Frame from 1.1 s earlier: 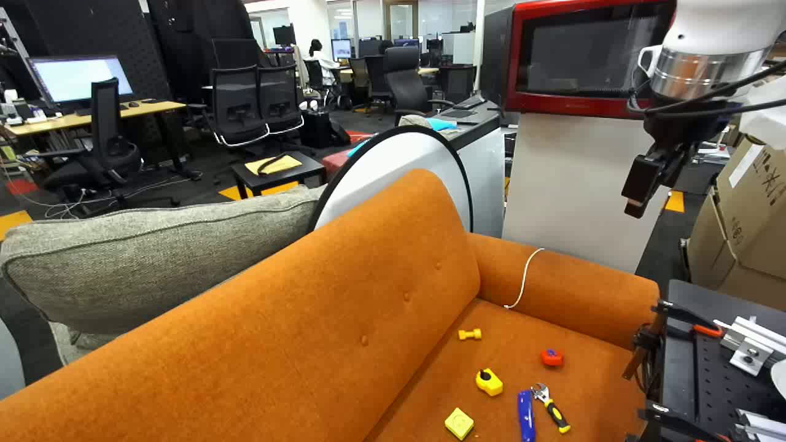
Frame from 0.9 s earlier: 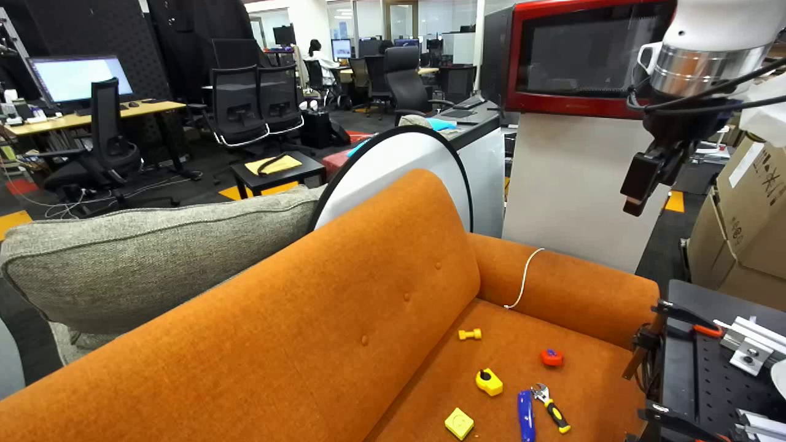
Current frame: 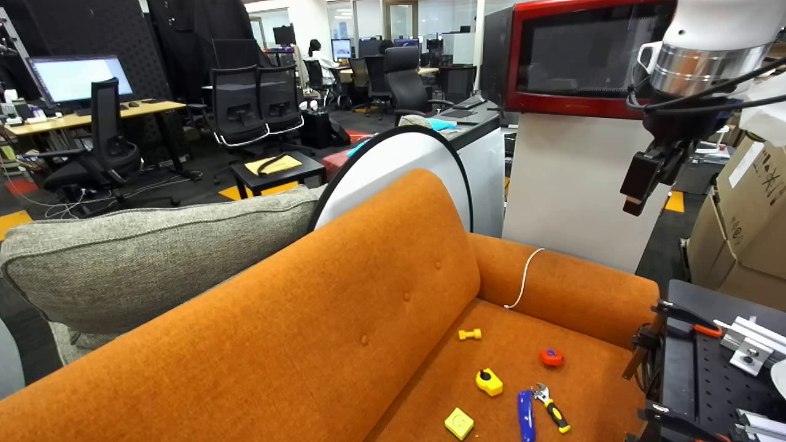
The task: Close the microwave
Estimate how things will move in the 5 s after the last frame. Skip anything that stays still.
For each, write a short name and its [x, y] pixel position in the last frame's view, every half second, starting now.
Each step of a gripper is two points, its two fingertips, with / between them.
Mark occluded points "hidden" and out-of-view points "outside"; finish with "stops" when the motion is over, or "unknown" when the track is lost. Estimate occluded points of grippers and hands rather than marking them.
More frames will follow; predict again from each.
robot gripper: [630, 214]/[637, 209] [628, 208]/[635, 204] [621, 193]/[628, 189] [619, 174]/[626, 172] [617, 124]/[623, 122] [623, 107]/[629, 105] [620, 96]/[626, 93] [618, 69]/[624, 68] [618, 69]/[624, 68] [629, 52]/[635, 52] [631, 44]/[637, 44]

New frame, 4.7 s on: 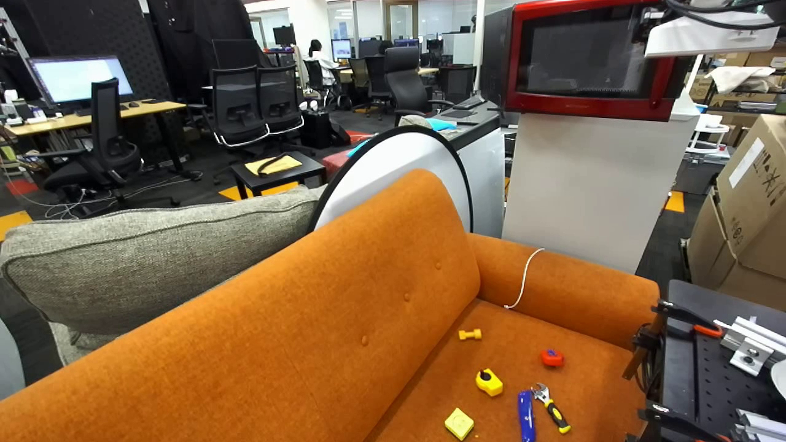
red microwave door: [596, 56] [596, 56] [596, 56] [596, 55] [594, 54] [591, 52] [589, 50] [587, 50] stops
robot gripper: [632, 47]/[639, 47] [630, 43]/[636, 43] [625, 45]/[631, 45] [630, 45]/[636, 45] [633, 45]/[639, 45] [635, 45]/[642, 45] [638, 46]/[644, 46] [642, 46]/[648, 46] [646, 47]/[652, 47] [650, 49]/[656, 49] [654, 51]/[660, 51]

